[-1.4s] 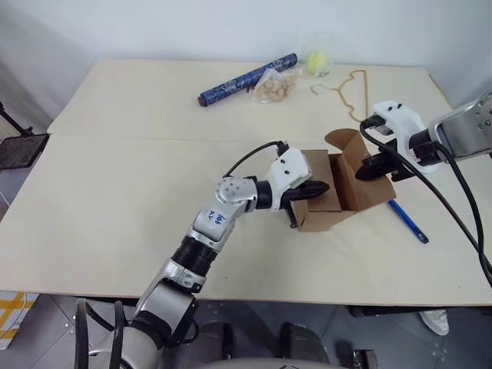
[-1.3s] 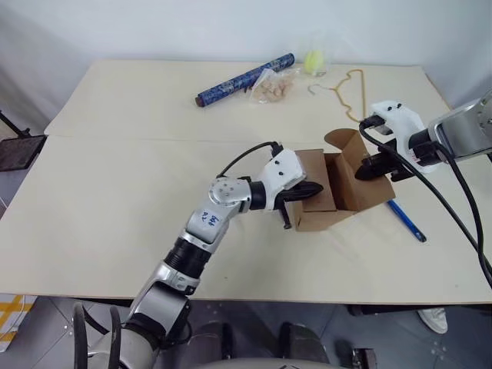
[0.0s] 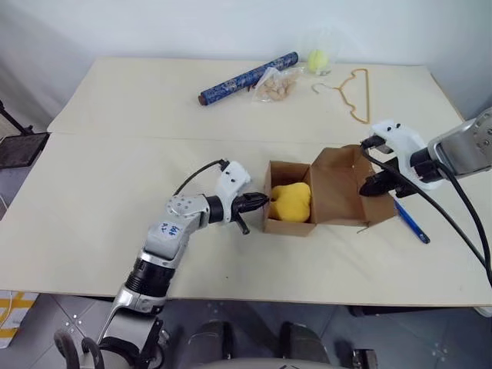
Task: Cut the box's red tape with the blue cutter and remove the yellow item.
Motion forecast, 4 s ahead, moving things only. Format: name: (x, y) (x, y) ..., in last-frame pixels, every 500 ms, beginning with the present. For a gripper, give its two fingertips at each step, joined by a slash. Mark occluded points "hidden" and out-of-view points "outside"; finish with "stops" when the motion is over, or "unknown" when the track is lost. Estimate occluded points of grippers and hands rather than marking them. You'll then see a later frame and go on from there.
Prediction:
brown cardboard box: (324, 193) (324, 194) (324, 194) (324, 194) (324, 194) (328, 195) (312, 196) (303, 196) (303, 196)
yellow plush toy: (291, 203) (286, 216) (286, 216) (286, 216) (290, 214) (323, 181) (220, 179) (169, 193) (161, 194)
left gripper: (267, 197)/(270, 199) (228, 191)/(241, 211) (139, 213)/(157, 241) (256, 177)/(266, 210) (290, 200)/(296, 213) (322, 165)/(328, 172) (213, 164)/(220, 169) (154, 178)/(165, 189) (125, 175)/(138, 191)
right gripper: (362, 189)/(359, 193) (387, 172)/(367, 191) (386, 156)/(380, 201) (396, 168)/(389, 221) (399, 185)/(390, 239) (405, 192)/(391, 240) (349, 192)/(341, 243) (319, 191)/(316, 241) (340, 188)/(333, 234)

